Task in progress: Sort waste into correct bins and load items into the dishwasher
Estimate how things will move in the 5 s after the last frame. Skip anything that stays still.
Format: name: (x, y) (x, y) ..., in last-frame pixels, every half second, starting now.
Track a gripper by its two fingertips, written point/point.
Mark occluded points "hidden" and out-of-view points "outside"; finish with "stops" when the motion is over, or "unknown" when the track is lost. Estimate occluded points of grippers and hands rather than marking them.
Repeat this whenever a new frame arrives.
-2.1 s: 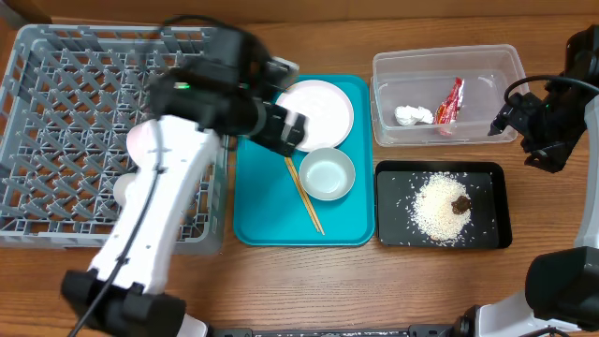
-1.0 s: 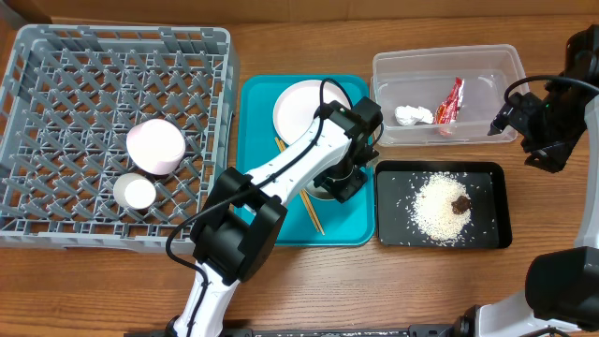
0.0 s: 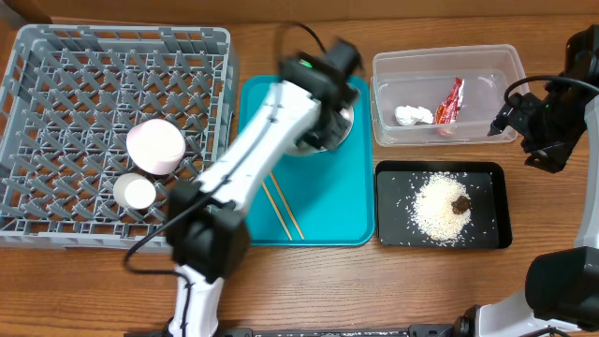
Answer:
pale grey bowl: (307, 127) (220, 77) (191, 72) (182, 81) (169, 93) (169, 97) hidden hidden hidden (169, 97) (169, 97)
robot's left gripper: (322, 143)/(323, 143) (234, 75)/(234, 75) (196, 68)/(196, 68) (179, 73)/(179, 73) (145, 106)/(156, 86) (110, 117)/(122, 93) (130, 127)/(170, 99) (172, 138)/(218, 116) (197, 164)/(251, 147) (243, 193)/(285, 170) (247, 216)/(283, 192)

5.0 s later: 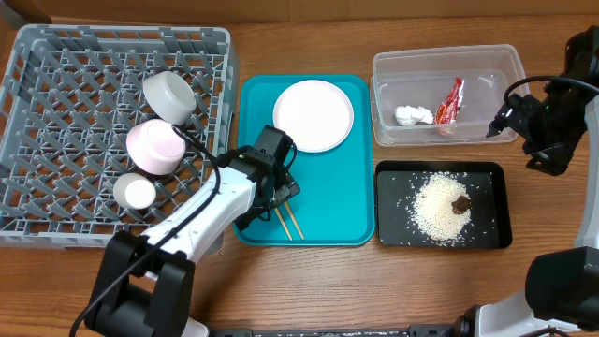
wooden chopstick: (268, 193) (268, 193) (268, 193) (268, 193) (268, 193) (268, 193) (268, 193) (268, 193) (267, 192) (264, 184) (261, 163)
robot's left gripper: (247, 216)/(283, 192) (246, 220)/(282, 197) (244, 215)/(279, 190) (244, 213)/(275, 190) (237, 210)/(270, 187) (243, 208)/(278, 189) (238, 212)/(273, 193) (239, 216)/(273, 198) (258, 208)/(271, 201) (266, 203)/(267, 203) (260, 168)/(261, 168)

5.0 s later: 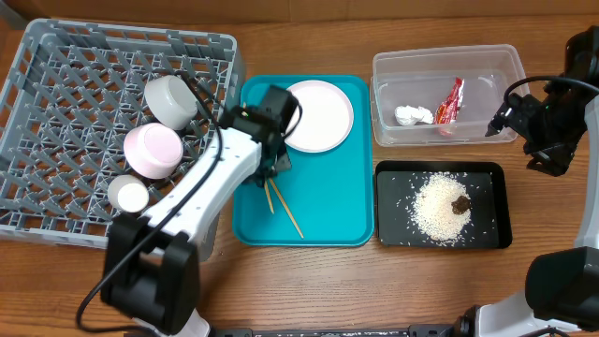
wooden chopstick: (261, 163) (237, 154) (214, 146) hidden hidden hidden hidden hidden hidden hidden hidden
robot's left gripper: (260, 168)/(261, 168) (196, 138)/(196, 138) (198, 144)/(200, 144) (194, 145)/(205, 146) (196, 152)/(203, 152) (201, 177)/(205, 176) (211, 170)/(216, 169) (206, 167)/(215, 166) (248, 154)/(266, 147) (280, 197)/(295, 188) (270, 196)/(288, 185)

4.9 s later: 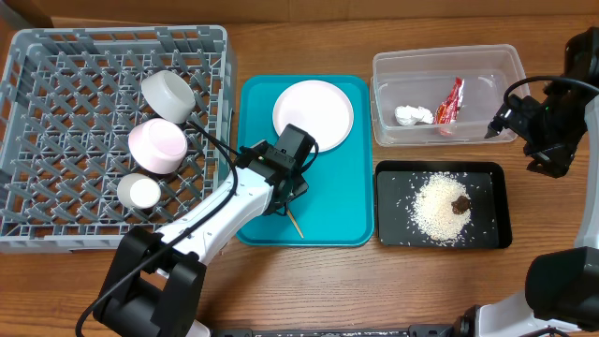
wooden chopstick: (277, 193) (277, 193) (277, 193) (277, 193) (278, 192) (240, 168) (201, 146) (197, 155) (204, 162) stops
robot's left gripper: (272, 197)/(289, 186) (266, 192)/(284, 180) (265, 196)/(284, 185) (273, 193)/(275, 192) (275, 193)/(275, 193) (265, 148)/(265, 148) (193, 133)/(194, 132) (190, 142)/(199, 142) (208, 132)/(234, 132) (287, 118)/(314, 132) (296, 141)/(321, 158)

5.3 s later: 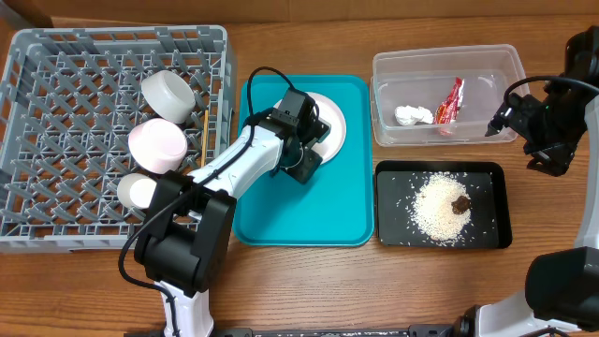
pinkish-white plate: (307, 129) (283, 137) (278, 138) (278, 135) (273, 137) (271, 113) (251, 95) (223, 86) (215, 93) (213, 105) (213, 105)
robot's left gripper: (293, 159)/(312, 172) (300, 168)/(305, 171) (297, 164)/(304, 169) (293, 164)/(300, 169) (299, 165)/(299, 165) (306, 128)/(306, 128) (288, 99)/(288, 99) (243, 80)/(244, 80) (229, 85)/(229, 85) (208, 98)/(223, 92) (164, 112)/(197, 99)
robot's right gripper: (487, 136)/(528, 165) (487, 136)/(528, 165) (487, 136)/(528, 165) (487, 136)/(528, 165) (487, 136)/(528, 165) (487, 136)/(528, 165) (487, 136)/(528, 165) (487, 136)/(528, 165) (487, 137)/(528, 166) (487, 137)/(528, 166) (474, 129)/(521, 157)

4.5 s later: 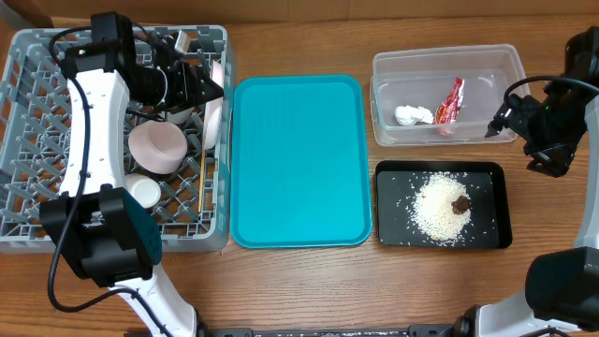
robot's left gripper: (208, 98)/(223, 92) (164, 112)/(197, 99) (146, 153)/(194, 137) (150, 178)/(200, 164) (160, 196)/(211, 188) (151, 218)/(206, 214) stops
robot's right gripper: (487, 137)/(528, 166) (474, 129)/(521, 157) (388, 95)/(436, 104) (397, 117)/(447, 125) (410, 134)/(460, 141) (442, 181)/(496, 188) (446, 183)/(501, 190) (447, 186)/(503, 193) (460, 187)/(513, 193) (455, 179)/(503, 180) (454, 179)/(504, 179)

